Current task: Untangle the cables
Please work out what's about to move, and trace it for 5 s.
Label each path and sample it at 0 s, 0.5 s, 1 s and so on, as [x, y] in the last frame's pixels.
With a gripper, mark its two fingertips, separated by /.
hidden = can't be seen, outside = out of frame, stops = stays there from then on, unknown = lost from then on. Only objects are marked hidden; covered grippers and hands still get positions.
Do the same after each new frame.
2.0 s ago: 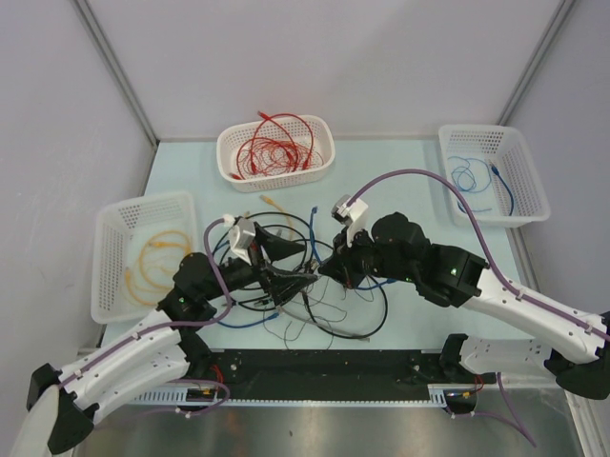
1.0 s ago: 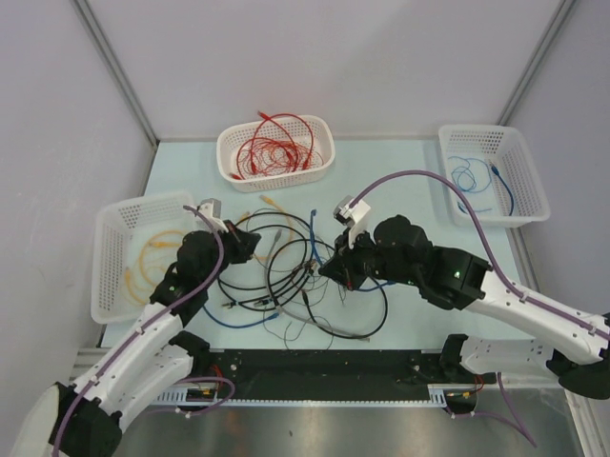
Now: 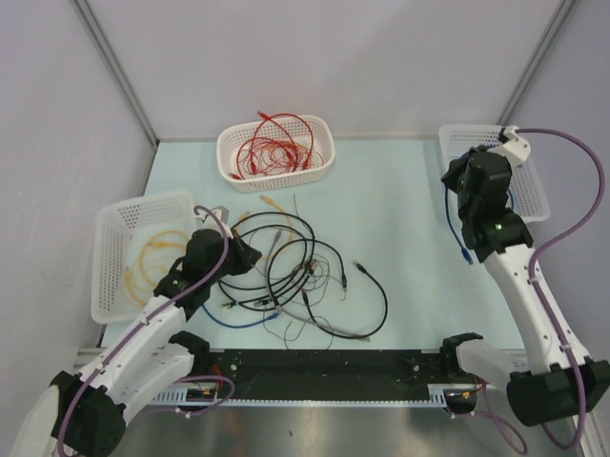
blue network cable: [459, 202] [497, 142] [493, 142] [484, 160] [475, 175] stops
robot's left gripper: [259, 253]/[259, 253] [263, 255]/[263, 255] [272, 265]/[272, 265] [272, 265]/[272, 265] [271, 264]/[271, 264] [264, 257]/[264, 257] [250, 262]/[270, 258] [232, 247]/[260, 236] [237, 260]/[261, 242] [244, 261]/[260, 247] [245, 255]/[252, 248]
robot's right gripper: [455, 163]/[455, 163] [474, 125]/[474, 125] [483, 97]/[483, 97] [468, 142]/[469, 142] [450, 112]/[478, 129] [328, 159]/[361, 162] [309, 273]/[336, 259] [309, 260]/[335, 249] [317, 258]/[342, 249] [325, 261]/[351, 252] [332, 261]/[358, 253]

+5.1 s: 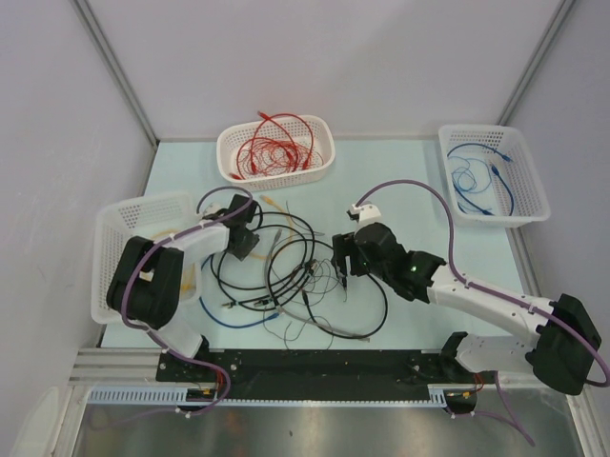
yellow network cable: [266, 228] [278, 227] [306, 233] [321, 240] [331, 241] [339, 236] [355, 228] [366, 219] [350, 224] [309, 215] [201, 195]
long coiled black cable: [274, 262] [276, 261] [287, 261] [303, 268] [303, 274] stops
short black cable: [349, 306] [350, 306] [352, 309] [352, 318] [354, 344] stops
thin grey wire: [305, 290] [307, 291] [313, 298] [327, 319] [334, 324] stops
robot's left gripper: [245, 253]/[251, 247] [250, 249]/[250, 249] [294, 234]/[294, 234] [291, 228]/[291, 228] [295, 228]/[295, 228] [301, 229]/[301, 229] [276, 227]/[304, 240] [273, 216]/[301, 231] [317, 226]/[333, 245] [301, 224]/[301, 224] [163, 200]/[163, 200]
robot's right gripper: [333, 261]/[359, 253] [338, 259]/[364, 252] [345, 253]/[371, 247] [363, 232]/[388, 226] [320, 215]/[337, 215] [304, 202]/[312, 204] [326, 194]/[326, 194] [337, 190]/[337, 190] [319, 194]/[319, 194] [312, 202]/[329, 203] [332, 203]/[354, 203]

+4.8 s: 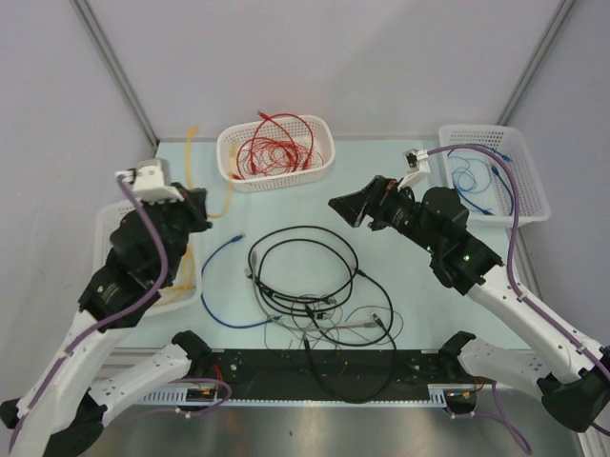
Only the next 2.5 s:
yellow network cable: [208, 178] [188, 227] [169, 269] [160, 271] stops
robot's left gripper: [205, 189]/[205, 189] [143, 223]/[143, 223] [126, 256]/[149, 239] [152, 220]/[185, 200] [255, 246]/[288, 246] [265, 258]/[295, 261]
robot's right gripper: [331, 200]/[352, 200] [333, 208]/[356, 208] [337, 212]/[361, 212] [340, 212]/[364, 212] [368, 228]/[398, 228] [356, 273]/[386, 270]

